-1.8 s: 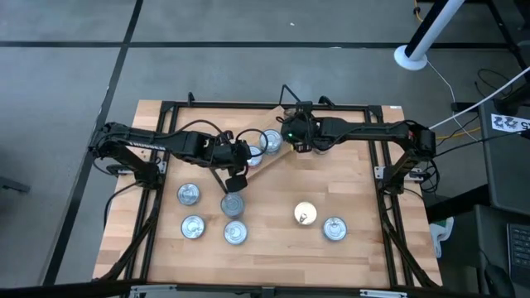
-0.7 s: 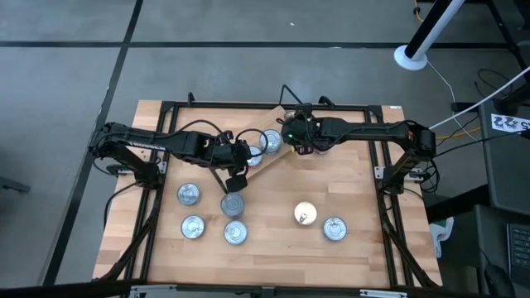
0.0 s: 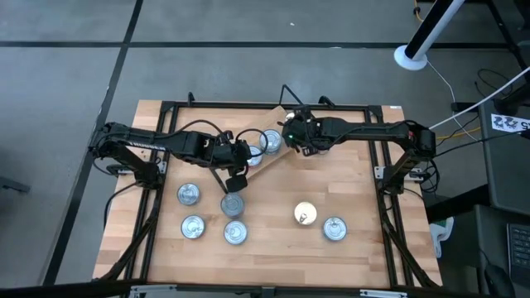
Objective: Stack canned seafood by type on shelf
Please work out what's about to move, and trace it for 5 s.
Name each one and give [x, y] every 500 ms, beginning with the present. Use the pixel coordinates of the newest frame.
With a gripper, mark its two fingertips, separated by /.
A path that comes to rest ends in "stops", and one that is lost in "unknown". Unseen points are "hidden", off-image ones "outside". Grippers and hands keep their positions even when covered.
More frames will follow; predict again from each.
robot's left gripper: [246, 160]/[247, 164] [246, 160]/[247, 164] [246, 160]/[247, 164] [246, 160]/[247, 164] [249, 160]/[250, 164] [255, 169]/[256, 172] [251, 199]/[251, 203] [236, 215]/[237, 222] [230, 212]/[230, 223] [231, 210]/[231, 220] [232, 211]/[232, 215]
robot's right gripper: [301, 132]/[299, 119] [304, 132]/[299, 120] [306, 132]/[298, 121] [308, 128]/[300, 117] [304, 129]/[297, 118] [295, 144]/[290, 131] [289, 180]/[284, 165] [278, 188]/[272, 173] [272, 193]/[266, 180] [268, 196]/[263, 183] [267, 196]/[262, 183]

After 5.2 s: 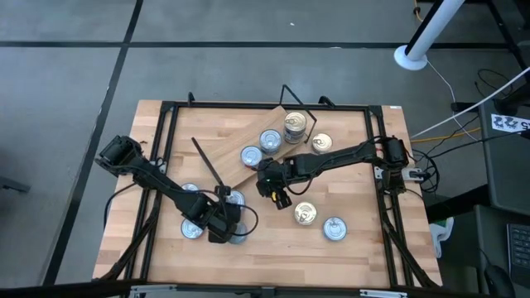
silver can with red label: [234, 202] [236, 204] [240, 204] stops
robot's left gripper: [232, 213]/[232, 213] [238, 216]/[238, 216] [244, 215]/[244, 215] [247, 214]/[247, 214] [247, 213]/[247, 213] [247, 213]/[247, 213] [248, 213]/[248, 213] [249, 213]/[249, 213] [249, 213]/[249, 215] [246, 212]/[248, 221] [242, 210]/[243, 220]
robot's right gripper: [267, 196]/[262, 183] [266, 207]/[257, 195] [261, 213]/[252, 202] [260, 211]/[252, 199] [259, 211]/[252, 200] [258, 210]/[252, 198] [256, 210]/[251, 198] [255, 209]/[252, 200] stops

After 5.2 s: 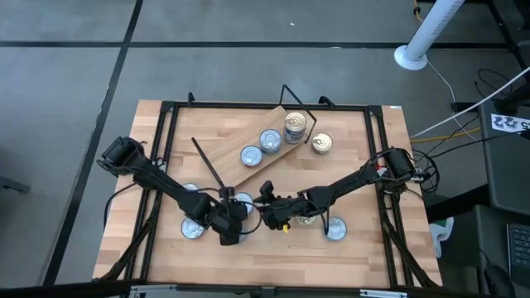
silver can with red label: [243, 204] [243, 203] [243, 203] [247, 202] [250, 201] [251, 199] [252, 196] [252, 193] [245, 177] [251, 158] [250, 151]
robot's left gripper: [242, 211]/[243, 220] [243, 211]/[243, 214] [245, 213]/[245, 213] [251, 210]/[251, 210] [255, 211]/[255, 211] [255, 211]/[255, 212] [262, 209]/[263, 217] [257, 196]/[258, 205] [237, 183]/[239, 191] [233, 176]/[234, 184] [233, 176]/[234, 184]
robot's right gripper: [257, 207]/[253, 200] [257, 209]/[253, 199] [257, 209]/[253, 199] [257, 212]/[252, 203] [257, 212]/[252, 202] [256, 208]/[254, 203] [257, 206]/[255, 201] [262, 201]/[258, 196] [258, 183]/[254, 178] [258, 161]/[254, 155] [256, 156]/[253, 150]

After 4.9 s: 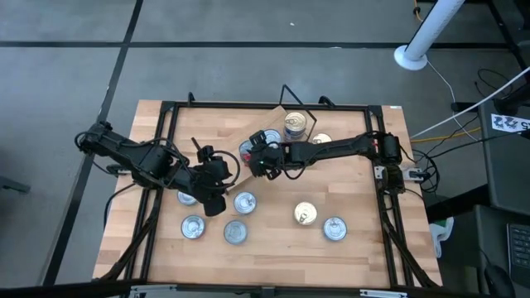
robot's left gripper: [233, 176]/[234, 184] [233, 176]/[235, 184] [235, 177]/[237, 185] [238, 178]/[240, 186] [248, 195]/[250, 203] [249, 211]/[249, 219] [244, 214]/[244, 221] [241, 210]/[241, 217] [242, 210]/[242, 214] [244, 214]/[244, 214] [244, 214]/[244, 214]
robot's right gripper: [256, 155]/[253, 149] [257, 158]/[253, 149] [259, 158]/[253, 147] [262, 161]/[255, 151] [278, 165]/[273, 154] [284, 194]/[280, 181] [282, 196]/[277, 184] [281, 196]/[276, 184] [279, 196]/[275, 184] [282, 199]/[276, 187] [307, 192]/[303, 187]

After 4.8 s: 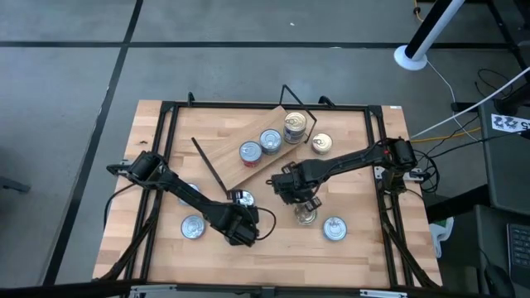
silver pull-tab can: [243, 202] [243, 202] [243, 203] [244, 203] [248, 204] [259, 196] [263, 193] [266, 192] [265, 192] [260, 192] [253, 190]
robot's left gripper: [244, 214]/[244, 214] [244, 214]/[244, 214] [246, 214]/[246, 214] [248, 215]/[248, 215] [253, 215]/[253, 215] [264, 207]/[264, 207] [269, 201]/[269, 201] [272, 200]/[272, 200] [272, 200]/[272, 200] [266, 201]/[268, 206] [245, 190]/[247, 195]
robot's right gripper: [300, 195]/[295, 188] [310, 185]/[309, 182] [288, 189]/[287, 187] [284, 188]/[283, 185] [281, 199]/[275, 184] [276, 207]/[267, 194] [275, 204]/[268, 191] [276, 201]/[268, 188] [271, 198]/[268, 190] [267, 198]/[264, 192] [257, 190]/[255, 184]

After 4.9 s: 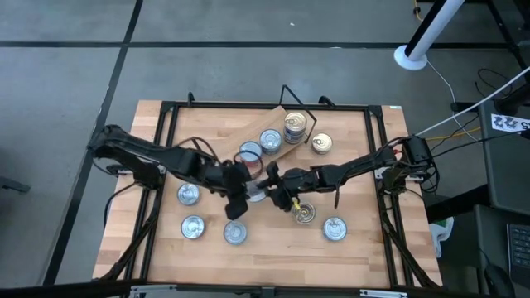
silver pull-tab can: [256, 191] [243, 184] [234, 179] hidden hidden hidden hidden hidden [225, 178] stops
robot's left gripper: [248, 193]/[249, 198] [244, 187]/[245, 192] [242, 187]/[244, 192] [243, 187]/[244, 192] [243, 187]/[245, 192] [244, 187]/[245, 192] [245, 187]/[246, 192] [238, 189]/[239, 194] [203, 194]/[205, 199] [206, 192]/[210, 195] [213, 180]/[217, 183]
robot's right gripper: [260, 192]/[257, 186] [246, 181]/[244, 176] [239, 176]/[237, 171] [238, 174]/[235, 169] [239, 175]/[234, 167] [237, 170]/[233, 158] [238, 164]/[233, 152] [237, 163]/[234, 152] [237, 169]/[233, 158] [239, 170]/[235, 160] [239, 173]/[235, 163]

